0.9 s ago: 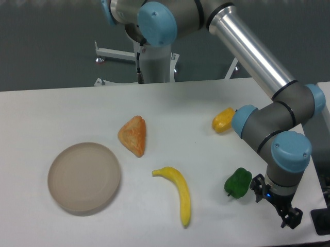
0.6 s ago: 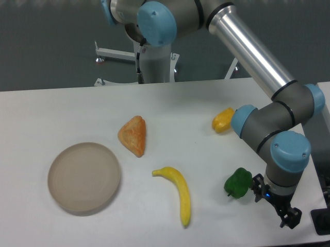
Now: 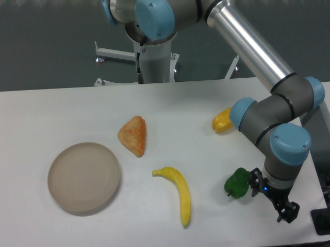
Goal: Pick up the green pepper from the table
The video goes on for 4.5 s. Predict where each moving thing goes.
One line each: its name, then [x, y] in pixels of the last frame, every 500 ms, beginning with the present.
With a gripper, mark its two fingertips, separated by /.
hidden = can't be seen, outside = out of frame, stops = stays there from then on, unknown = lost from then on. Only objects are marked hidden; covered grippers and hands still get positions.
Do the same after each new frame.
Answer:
green pepper: [238, 183] [238, 183] [238, 183] [238, 183] [238, 183] [238, 183] [241, 182] [246, 180] [252, 177] [255, 176]
gripper: [280, 219]/[257, 196] [273, 199]/[249, 178] [265, 190]/[240, 171] [257, 186]/[233, 168] [256, 185]/[231, 169] [253, 185]/[229, 170] [251, 187]/[227, 172] [244, 184]/[234, 179] [253, 184]/[244, 178] [270, 170]/[261, 163]

